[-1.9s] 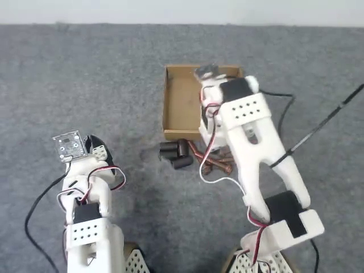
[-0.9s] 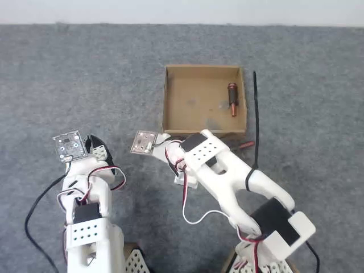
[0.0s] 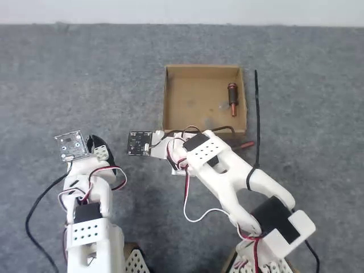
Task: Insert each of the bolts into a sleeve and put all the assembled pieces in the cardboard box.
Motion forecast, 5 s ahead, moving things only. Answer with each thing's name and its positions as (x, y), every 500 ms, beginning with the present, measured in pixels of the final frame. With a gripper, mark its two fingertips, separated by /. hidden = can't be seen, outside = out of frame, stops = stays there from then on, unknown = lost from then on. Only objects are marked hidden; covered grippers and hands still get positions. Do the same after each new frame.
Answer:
right gripper: (183, 163)/(184, 147) (187, 164)/(188, 148) (184, 162)/(186, 146) (182, 164)/(184, 149) (181, 171)/(181, 155) (182, 172)/(183, 157) (177, 168)/(186, 156) (176, 167)/(186, 155) (175, 166)/(186, 154) (178, 163)/(190, 152) (184, 161)/(195, 150)

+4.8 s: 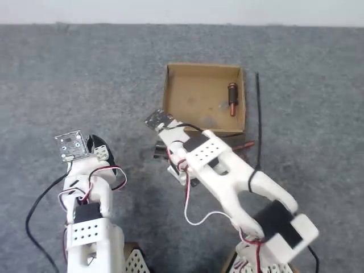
left gripper: (90, 136)/(93, 135) (90, 136)/(93, 135) (90, 136)/(93, 135) (90, 136)/(93, 135) (90, 136)/(93, 135) (90, 136)/(93, 135) (90, 136)/(93, 135) (90, 136)/(93, 135) (90, 136)/(93, 135) (105, 140)/(109, 140) (134, 133)/(138, 134)
right gripper: (183, 159)/(194, 148) (187, 164)/(197, 154) (187, 167)/(197, 157) (188, 168)/(197, 159) (189, 169)/(197, 161) (188, 169)/(196, 161) (195, 166)/(203, 158) (231, 169)/(240, 165) (275, 174)/(285, 173) (286, 177)/(296, 179) (286, 177)/(296, 179)

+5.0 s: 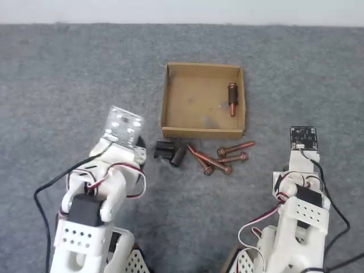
left gripper: (134, 133)/(138, 134) (169, 158)/(173, 163) (183, 156)/(185, 165) (197, 155)/(197, 168) (210, 154)/(208, 170) (214, 156)/(212, 170) (215, 160)/(214, 167) (207, 150)/(208, 154) (197, 136)/(200, 140) (169, 123)/(175, 125) (108, 135)/(114, 135)
right gripper: (286, 177)/(296, 179) (286, 177)/(296, 179) (286, 177)/(296, 179) (286, 177)/(296, 179) (286, 177)/(296, 179) (287, 177)/(297, 179) (286, 177)/(296, 179) (286, 177)/(296, 179) (286, 177)/(296, 179) (286, 177)/(296, 179) (276, 160)/(287, 160)

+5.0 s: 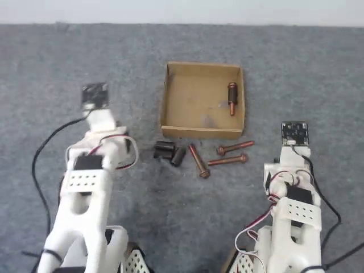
black sleeve: hidden hidden (253, 111) (239, 102) (215, 107) (199, 129) (187, 147) stops
copper bolt: hidden hidden hidden hidden hidden hidden hidden (101, 95) (124, 66) (152, 55) (170, 84)
left gripper: (108, 135)/(114, 135) (97, 143)/(103, 142) (91, 148)/(97, 146) (91, 146)/(97, 144) (91, 143)/(97, 141) (91, 143)/(96, 141) (91, 136)/(97, 134) (97, 104)/(103, 102) (121, 69)/(127, 68) (148, 58)/(155, 58) (167, 86)/(173, 87)
right gripper: (276, 160)/(287, 160) (259, 131)/(271, 130) (247, 109)/(259, 107) (233, 100)/(245, 98) (209, 106)/(222, 103) (193, 129)/(206, 125) (181, 148)/(193, 142) stops

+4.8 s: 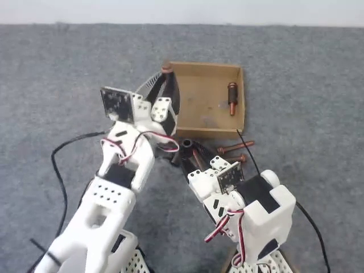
copper bolt: (167, 71) (176, 98) (181, 112) (181, 111) (181, 110) (182, 112) (182, 114) (183, 118) (184, 124) (184, 131) (184, 138)
left gripper: (163, 73)/(170, 73) (172, 100)/(179, 100) (178, 113)/(185, 114) (178, 112)/(185, 114) (177, 109)/(185, 112) (178, 112)/(185, 114) (179, 114)/(186, 115) (179, 117)/(187, 119) (180, 124)/(187, 126) (180, 130)/(188, 133) (180, 136)/(187, 139)

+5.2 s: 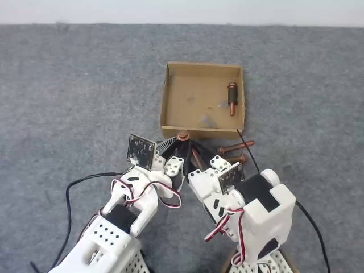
black sleeve: (187, 147) (189, 147) (190, 147) (191, 146) (195, 144) (200, 141) (201, 141) (205, 140) (205, 140) (216, 120) (229, 94)
copper bolt: (184, 140) (187, 143) (190, 145) (191, 145) (195, 143) (201, 140) (202, 140) (206, 138) (206, 138) (216, 118) (230, 92)
left gripper: (180, 139)/(187, 141) (179, 139)/(193, 145) (179, 140)/(199, 148) (180, 137)/(200, 146) (175, 127)/(192, 133) (137, 126)/(142, 126) (117, 153)/(122, 153) (119, 157)/(124, 158) (117, 149)/(121, 149) (119, 152)/(122, 152) (120, 155)/(123, 155)
right gripper: (181, 148)/(193, 142) (183, 147)/(195, 142) (184, 147)/(197, 141) (185, 146)/(197, 141) (189, 144)/(201, 139) (195, 142)/(208, 136) (196, 141)/(209, 136) (200, 139)/(213, 134) (200, 139)/(213, 134) (209, 117)/(223, 114) (222, 88)/(237, 86)

